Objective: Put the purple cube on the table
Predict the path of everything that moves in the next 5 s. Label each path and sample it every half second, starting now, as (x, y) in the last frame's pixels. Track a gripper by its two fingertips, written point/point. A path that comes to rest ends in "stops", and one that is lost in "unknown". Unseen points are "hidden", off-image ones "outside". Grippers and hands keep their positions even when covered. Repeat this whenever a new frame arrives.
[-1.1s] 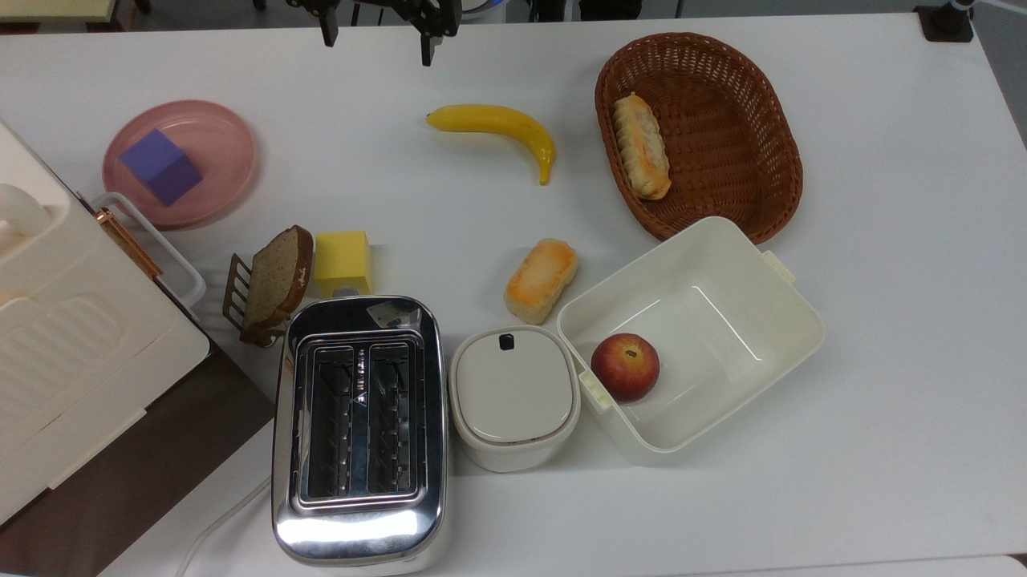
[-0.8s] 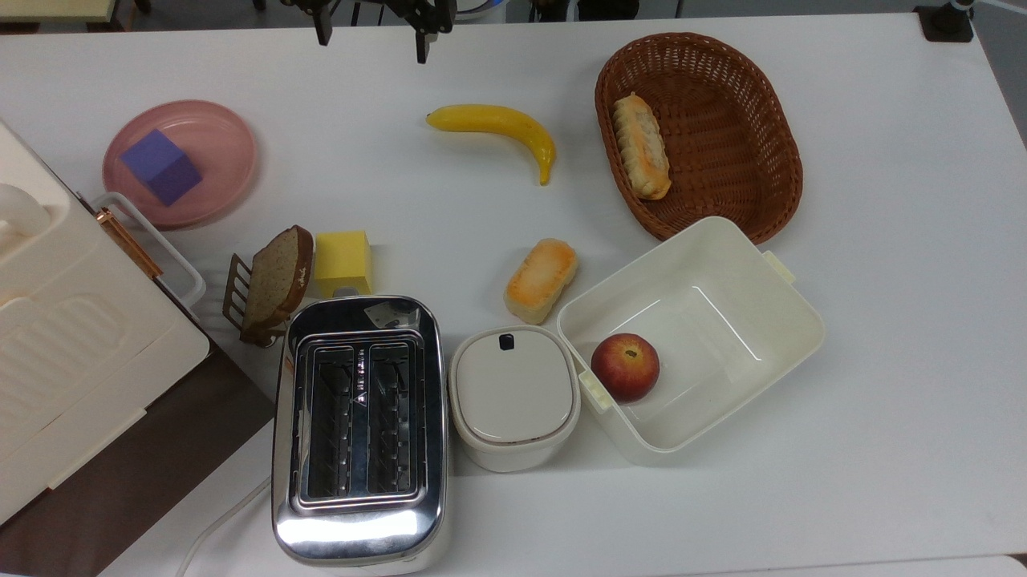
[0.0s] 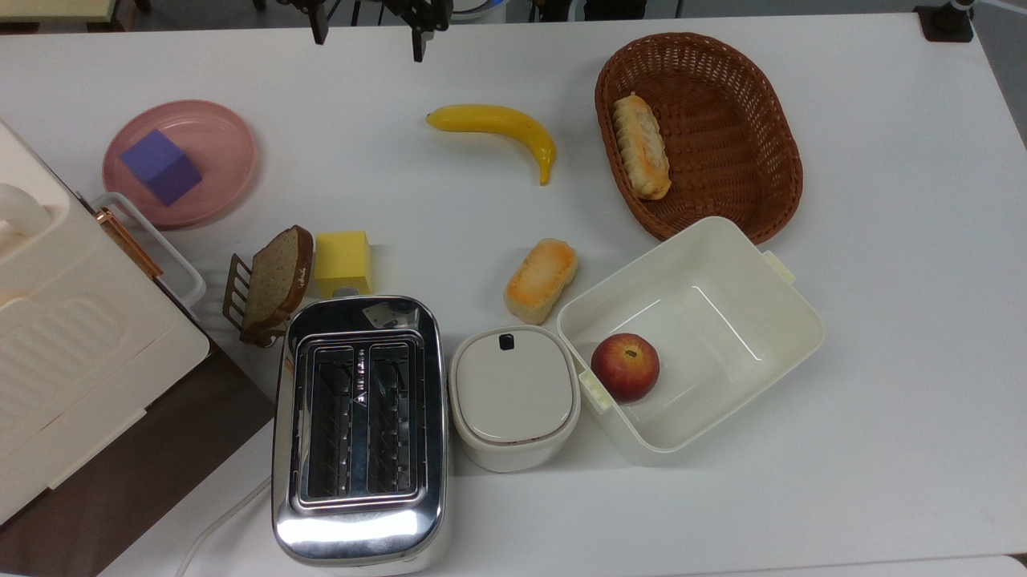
purple cube: (160, 167) (160, 167) (160, 167) (160, 167) (160, 167) (160, 167) (160, 167) (160, 166) (154, 163) (156, 162) (208, 155)
gripper: (324, 38)/(413, 54) (227, 18)/(304, 45) (135, 66)/(194, 102) (131, 91)/(184, 128) (138, 126)/(188, 163) (144, 135)/(194, 171) (132, 127)/(181, 165) (121, 132)/(170, 170) (127, 141)/(169, 173) (132, 149)/(164, 173) (186, 115)/(228, 135)

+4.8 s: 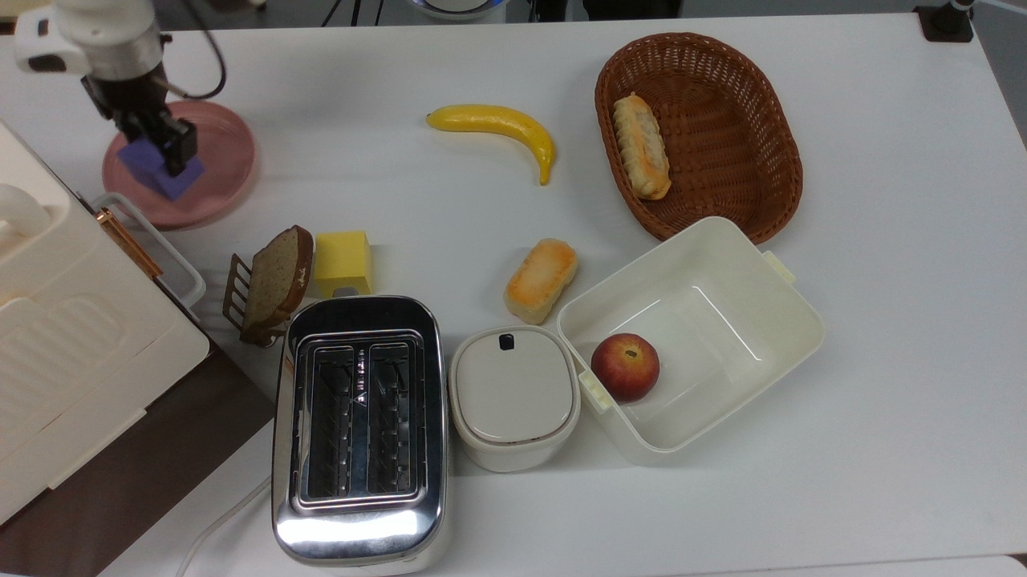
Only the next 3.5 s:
purple cube: (160, 162) (264, 148) (360, 140) (400, 172) (401, 192) (393, 189) stops
gripper: (142, 147)/(177, 169) (248, 109)/(294, 125) (333, 132)/(382, 142) (377, 157)/(424, 163) (365, 153)/(440, 163) (340, 120)/(421, 132) (326, 84)/(412, 101) (335, 71)/(423, 88)

